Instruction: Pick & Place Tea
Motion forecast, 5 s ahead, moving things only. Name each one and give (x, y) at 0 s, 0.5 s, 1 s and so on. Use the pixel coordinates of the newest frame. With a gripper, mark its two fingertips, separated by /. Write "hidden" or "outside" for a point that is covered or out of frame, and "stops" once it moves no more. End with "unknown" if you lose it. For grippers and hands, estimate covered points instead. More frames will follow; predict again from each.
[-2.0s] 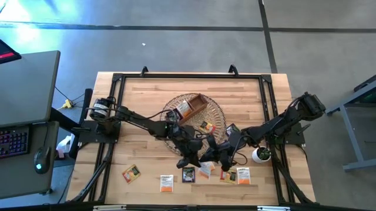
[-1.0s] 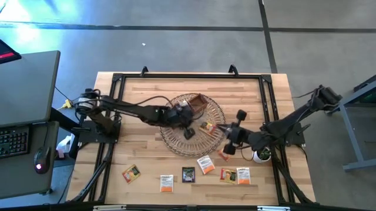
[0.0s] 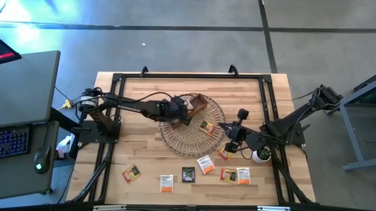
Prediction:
white and orange tea packet: (206, 164) (206, 164) (206, 164) (206, 164) (205, 164) (205, 165) (205, 165) (206, 168) (208, 173) stops
robot's left gripper: (183, 109)/(183, 109) (183, 112)/(183, 112) (183, 112)/(185, 114) (176, 112)/(178, 115) (166, 114)/(169, 117) (155, 116)/(158, 118) stops
robot's right gripper: (218, 124)/(219, 124) (218, 124)/(219, 124) (218, 125)/(218, 125) (216, 126)/(216, 125) (210, 138)/(210, 137) (198, 157)/(196, 153) (202, 166)/(199, 160) (203, 170)/(200, 165) (202, 171)/(199, 166) (201, 173)/(198, 168) (205, 170)/(202, 167)

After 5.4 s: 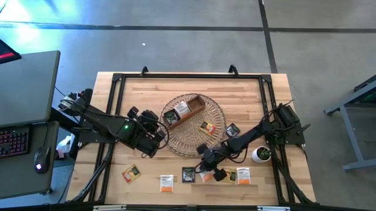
white and orange tea packet: (206, 172) (197, 145) (189, 119) (185, 108) stops
white and orange tea packet: (167, 183) (167, 183) (167, 183) (167, 183) (167, 183) (167, 183) (167, 183) (167, 183) (167, 183) (168, 183) (183, 156)
robot's left gripper: (155, 115)/(158, 118) (156, 114)/(159, 117) (156, 113)/(159, 116) (156, 113)/(159, 116) (156, 113)/(159, 116) (155, 116)/(158, 119) (147, 132)/(149, 135) (167, 171)/(168, 174) (164, 176)/(164, 179) (163, 177)/(163, 179) (179, 152)/(179, 152)
robot's right gripper: (202, 169)/(202, 168) (187, 125)/(187, 125) (182, 108)/(182, 108) (184, 113)/(184, 112) (183, 111)/(182, 108) (188, 131)/(187, 127) (209, 142)/(209, 139) (211, 148)/(211, 144) stops

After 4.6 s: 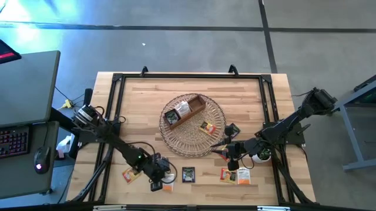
white and orange tea packet: (168, 182) (183, 156) hidden hidden hidden hidden hidden hidden (188, 111) stops
robot's left gripper: (163, 177)/(163, 178) (184, 139)/(184, 139) (187, 105)/(187, 105) (181, 108)/(181, 108) (184, 108)/(184, 108) (187, 115)/(187, 115) (186, 111)/(188, 116) (179, 120)/(182, 126) (159, 133)/(163, 138) (146, 121)/(152, 126) (145, 128)/(150, 132)
robot's right gripper: (211, 151)/(211, 148) (211, 151)/(211, 147) (212, 151)/(212, 147) (213, 151)/(212, 147) (213, 151)/(212, 147) (213, 151)/(212, 147) (213, 151)/(212, 147) (213, 151)/(212, 147) (212, 153)/(212, 149) (212, 159)/(211, 155) (238, 172)/(237, 168)

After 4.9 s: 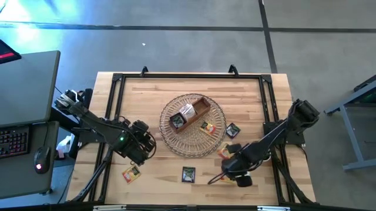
white and orange tea packet: (243, 176) hidden hidden (196, 138) (192, 124) (187, 110) stops
yellow and red tea packet: (228, 175) (228, 175) (228, 175) (213, 174) (204, 173) stops
robot's right gripper: (236, 172)/(235, 168) (241, 173)/(240, 166) (240, 171)/(239, 168) (214, 157)/(214, 156) (194, 117)/(194, 117) (195, 112)/(195, 112) (195, 116)/(195, 116) (197, 113)/(197, 113) (194, 117)/(194, 116) (186, 113)/(186, 110) (206, 123)/(206, 120)

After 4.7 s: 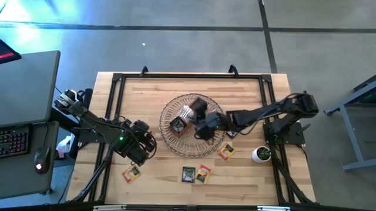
robot's left gripper: (147, 127)/(152, 132) (148, 136)/(153, 141) (162, 136)/(167, 141) (187, 139)/(187, 140) (182, 139)/(182, 139) (173, 135)/(173, 135) (170, 133)/(170, 133) (178, 138)/(178, 138) (155, 137)/(155, 137) stops
robot's right gripper: (190, 120)/(189, 117) (211, 126)/(211, 123) (214, 105)/(214, 105) (209, 98)/(209, 98) (204, 101)/(204, 101) (206, 112)/(206, 112) (208, 120)/(208, 120) (211, 138)/(211, 138) (211, 143)/(211, 143) (207, 145)/(207, 140) (225, 150)/(226, 144)

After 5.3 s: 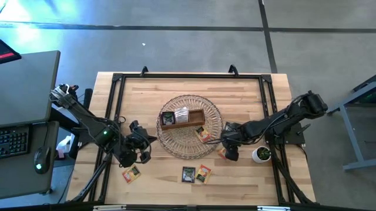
yellow and red tea packet: (226, 152) (225, 151) (222, 147) (213, 141) (205, 134) (202, 122) (197, 115) (192, 116) hidden hidden (194, 114)
robot's right gripper: (227, 148)/(228, 142) (226, 147)/(227, 141) (225, 144)/(225, 143) (219, 144)/(219, 143) (205, 125)/(205, 125) (203, 112)/(203, 112) (202, 112)/(202, 112) (198, 112)/(198, 112) (197, 111)/(197, 111) (196, 113)/(194, 111) (198, 113)/(197, 110)

